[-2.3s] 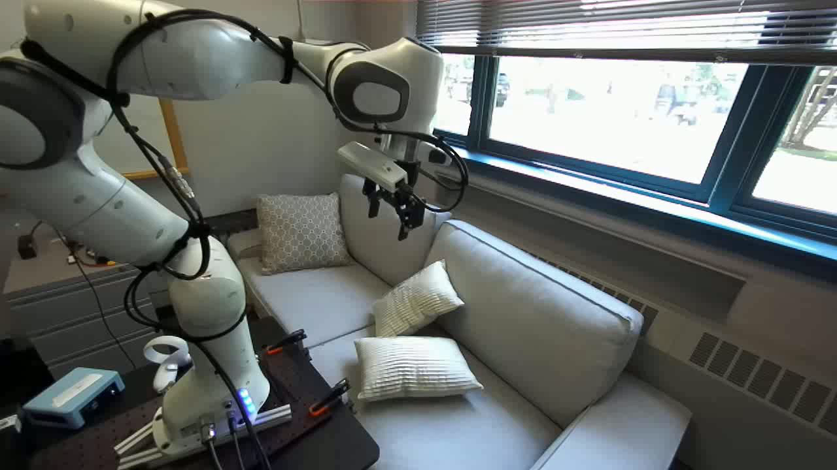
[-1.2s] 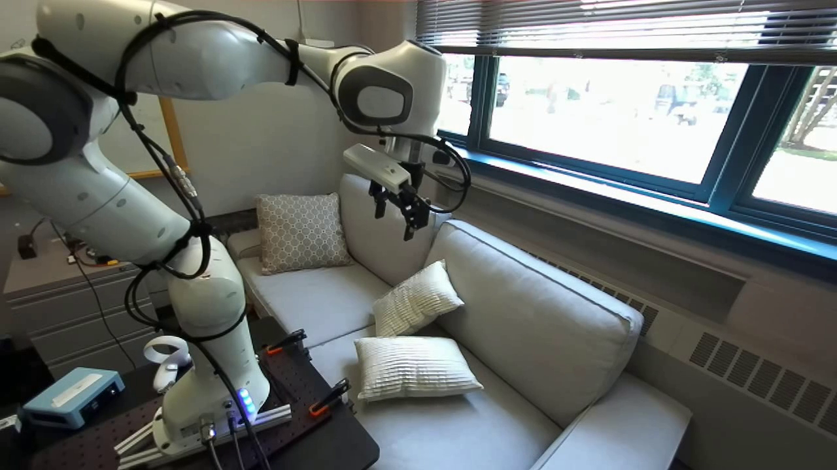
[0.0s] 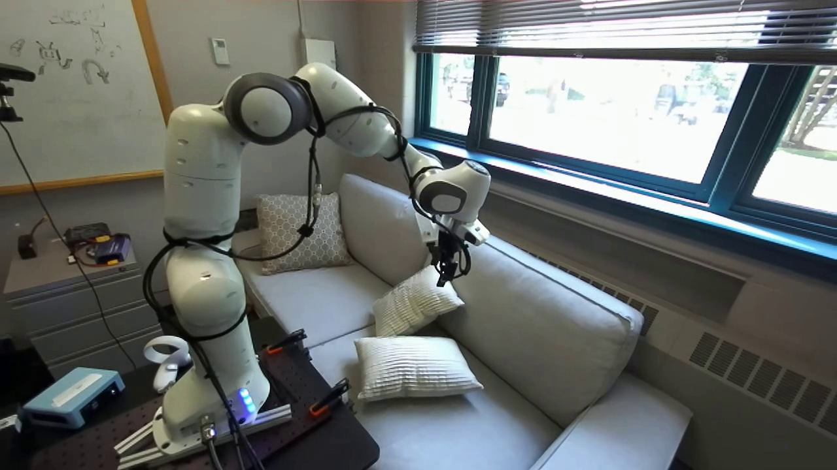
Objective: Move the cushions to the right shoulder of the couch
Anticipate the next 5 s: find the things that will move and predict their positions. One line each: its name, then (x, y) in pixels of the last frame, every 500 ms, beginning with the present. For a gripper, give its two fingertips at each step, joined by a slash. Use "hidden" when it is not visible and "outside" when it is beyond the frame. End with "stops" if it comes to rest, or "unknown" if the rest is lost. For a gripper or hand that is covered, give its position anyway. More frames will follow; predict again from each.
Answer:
gripper: (440, 286)/(434, 267) (441, 289)/(435, 269) (442, 300)/(439, 280) (435, 318)/(441, 301) (418, 340)/(428, 326) (405, 359)/(417, 348) (405, 368)/(419, 360) (412, 370)/(419, 367) (457, 324)/(457, 324) (449, 297)/(454, 291) (453, 308)/(460, 298)

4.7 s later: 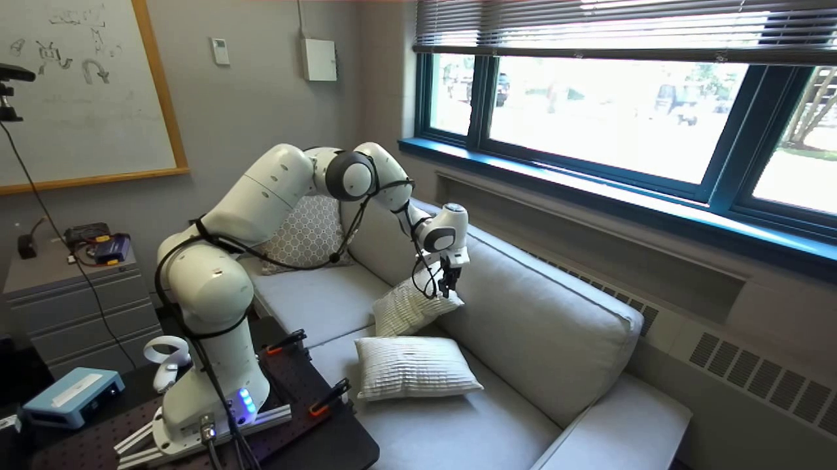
white ribbed cushion: (413, 368) (413, 368) (413, 368) (413, 368) (413, 368) (412, 369) (410, 370) (413, 372) (422, 377) (439, 389) (458, 410)
gripper: (447, 297)/(453, 290) (451, 308)/(458, 296) (429, 295)/(432, 286) (411, 302)/(412, 295) (409, 315)/(411, 309) (411, 317)/(413, 310) (387, 348)/(389, 344) (382, 361)/(384, 358) (403, 367)/(404, 366) (432, 384)/(433, 384) (455, 420)/(457, 419)

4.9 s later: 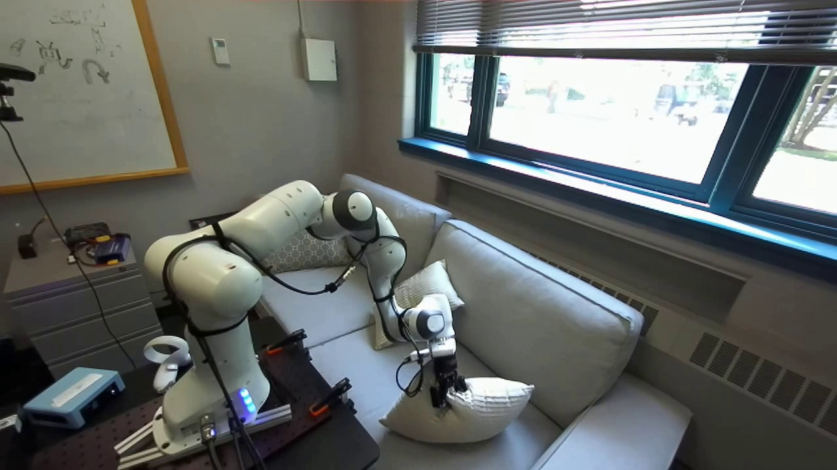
white ribbed cushion: (458, 410) (459, 412) (464, 395) (454, 402) (449, 433) (456, 446) stops
gripper: (453, 414)/(455, 413) (467, 424)/(468, 423) (481, 374)/(483, 373) (506, 343)/(508, 341) (500, 315)/(502, 313) (465, 384)/(475, 377) (414, 399)/(436, 387) (392, 403)/(414, 396) (394, 390)/(415, 382) (405, 396)/(430, 392) (390, 399)/(415, 404)

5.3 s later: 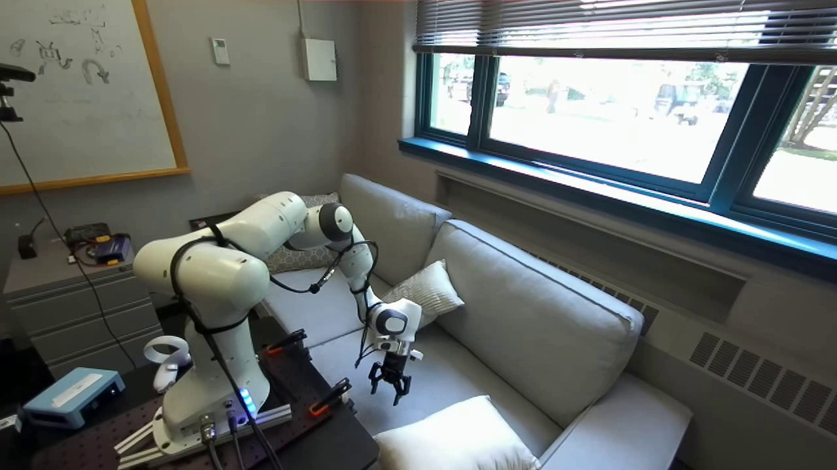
gripper: (375, 394)/(396, 404) (372, 380)/(386, 395) (390, 355)/(400, 370) (397, 348)/(409, 362) (406, 359)/(418, 371) (439, 387)/(449, 398) (442, 418)/(449, 430) (428, 406)/(436, 420) (435, 420)/(443, 432) (433, 442)/(438, 450) (436, 447)/(437, 448)

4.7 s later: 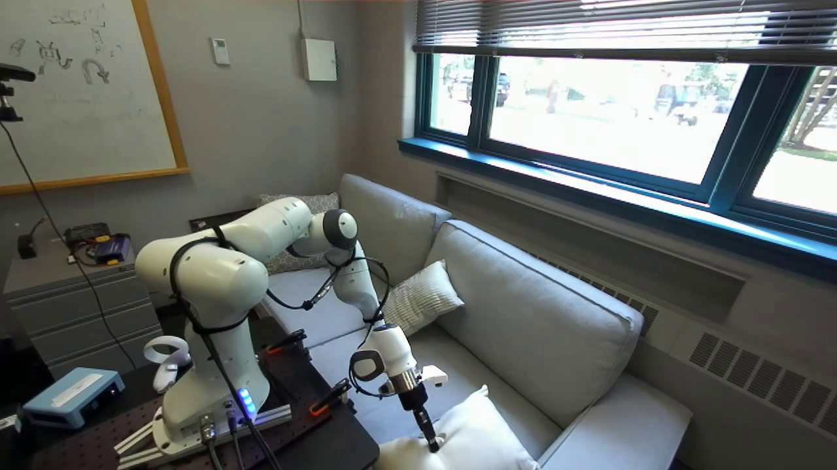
white ribbed cushion: (458, 445) (459, 445) (465, 430) (476, 397) (477, 382) (476, 380) (481, 385) (493, 402) (502, 418) (505, 430) (504, 437)
gripper: (434, 445)/(437, 450) (440, 443)/(440, 444) (457, 409)/(457, 410) (479, 367)/(479, 368) (475, 349)/(475, 350) (468, 352)/(468, 354) (489, 390)/(490, 392) (506, 432)/(506, 434) (511, 432)/(510, 434) (526, 422)/(525, 423) (514, 431)/(514, 432)

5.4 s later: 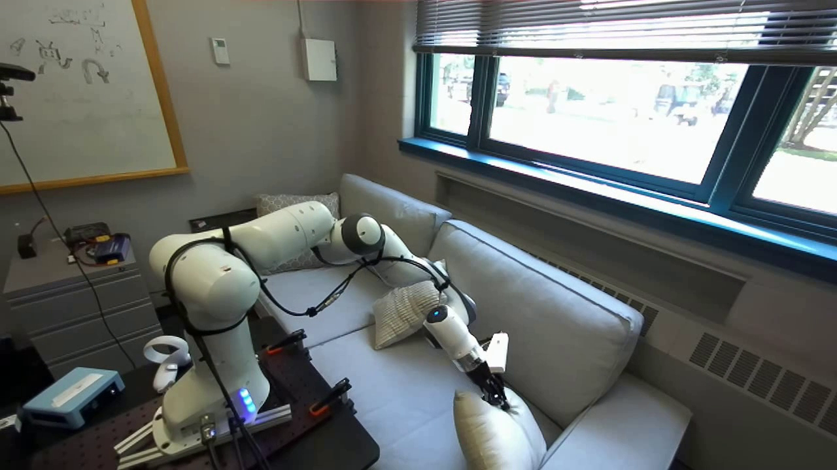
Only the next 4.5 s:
white ribbed cushion: (498, 435) (498, 419) (498, 404) (493, 391) (487, 384) (479, 412) (489, 418) (502, 429) (510, 434) (518, 439)
gripper: (508, 407)/(508, 408) (513, 383)/(513, 385) (512, 368)/(512, 370) (497, 348)/(497, 350) (482, 362)/(482, 364) (480, 392)/(480, 394) (500, 416)/(500, 419) (522, 444)/(521, 447) (544, 455)/outside (533, 464)/outside

